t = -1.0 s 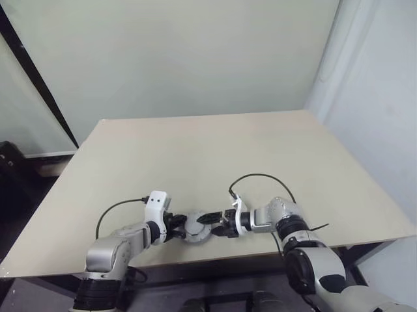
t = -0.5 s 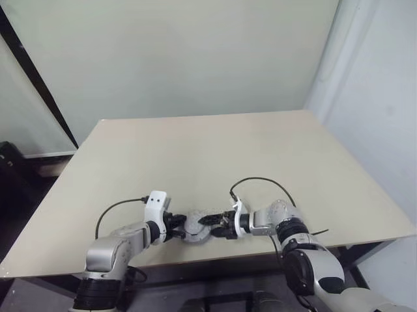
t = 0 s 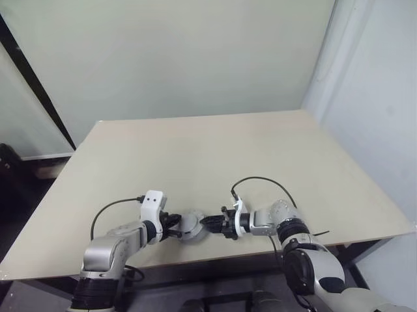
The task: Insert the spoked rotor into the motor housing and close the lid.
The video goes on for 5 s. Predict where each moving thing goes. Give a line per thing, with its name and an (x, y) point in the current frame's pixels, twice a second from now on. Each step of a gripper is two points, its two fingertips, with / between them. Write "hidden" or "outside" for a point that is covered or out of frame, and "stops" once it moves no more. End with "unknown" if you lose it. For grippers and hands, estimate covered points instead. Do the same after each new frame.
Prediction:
round gray motor housing with lid: (192, 227) (191, 227) (190, 227) (187, 215) (184, 203) (185, 204) (186, 201) (186, 199) (183, 196) (163, 196) (155, 196)
left gripper: (183, 217)/(183, 233) (175, 207)/(174, 217) (167, 196)/(165, 201) (167, 197)/(164, 202) (172, 200)/(169, 209) (181, 196)/(178, 206) (180, 195)/(177, 205) (179, 193)/(177, 203) (176, 189)/(174, 200) (163, 190)/(161, 200) (157, 189)/(155, 199)
right gripper: (199, 222)/(203, 227) (199, 222)/(203, 227) (198, 222)/(202, 227) (198, 211)/(200, 217) (197, 200)/(199, 207) (196, 201)/(199, 208) (196, 198)/(199, 206) (195, 191)/(200, 206) (194, 187)/(203, 200) (202, 186)/(194, 205) (206, 188)/(194, 208)

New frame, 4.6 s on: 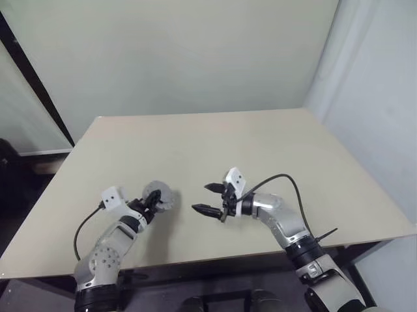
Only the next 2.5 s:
round gray motor housing with lid: (158, 196) (154, 196) (149, 196) (146, 198) stops
left gripper: (160, 190)/(158, 200) (156, 189)/(154, 199) (152, 187)/(151, 197) (156, 187)/(150, 195) (175, 188)/(158, 188) (192, 193)/(169, 187)
right gripper: (204, 187)/(192, 206) (206, 188)/(194, 208) (208, 189)/(196, 211) (217, 188)/(204, 209) (237, 184)/(223, 201) (257, 182)/(242, 196)

